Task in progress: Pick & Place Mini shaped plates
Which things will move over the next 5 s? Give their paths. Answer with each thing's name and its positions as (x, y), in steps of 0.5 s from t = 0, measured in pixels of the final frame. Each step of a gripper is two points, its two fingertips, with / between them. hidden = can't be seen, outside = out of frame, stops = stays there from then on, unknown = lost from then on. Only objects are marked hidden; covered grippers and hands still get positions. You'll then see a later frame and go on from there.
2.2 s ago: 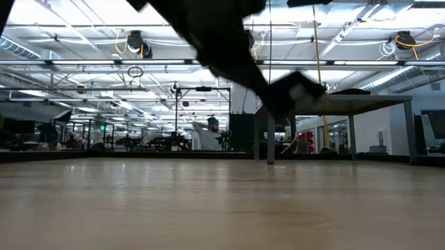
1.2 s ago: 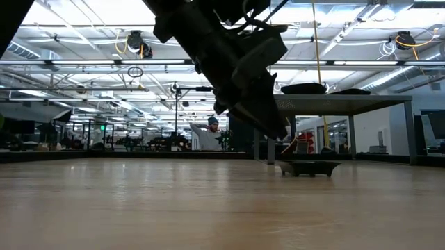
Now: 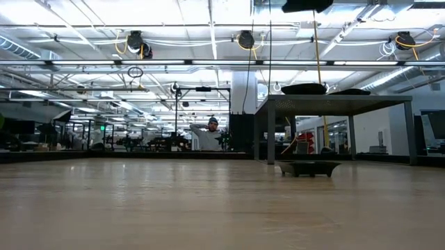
small black footed plate: (308, 168) (308, 168) (308, 168) (308, 168) (308, 168) (307, 167) (299, 159) (287, 136) (287, 86) (298, 66) hidden
robot's right gripper: (287, 2)/(284, 9) (277, 49)/(276, 54) (312, 79)/(313, 84) (300, 87)/(297, 91) (294, 125)/(293, 129) (300, 151)/(297, 153) (300, 161)/(297, 162) (290, 118)/(290, 118) (287, 58)/(287, 58) (307, 64)/(307, 64) (313, 81)/(313, 81)

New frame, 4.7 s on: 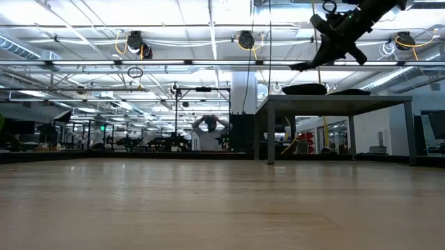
robot's left gripper: outside outside outside outside outside outside outside outside outside outside (116, 27)/(118, 17)
robot's right gripper: (314, 65)/(314, 65) (317, 83)/(317, 83) (318, 84)/(318, 84) (316, 85)/(316, 85) (314, 90)/(315, 90) (311, 65)/(318, 71) (335, 17)/(340, 24) outside/(364, 7) (351, 22)/(354, 32) (346, 34)/(347, 46) (342, 52)/(344, 63)

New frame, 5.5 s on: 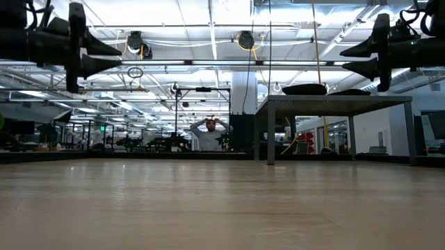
robot's left gripper: (121, 62)/(123, 52) (120, 79)/(123, 72) stops
robot's right gripper: (342, 52)/(344, 62) (342, 53)/(344, 63) (342, 53)/(344, 63) (342, 53)/(344, 62) (345, 37)/(345, 48) (344, 26)/(341, 39) stops

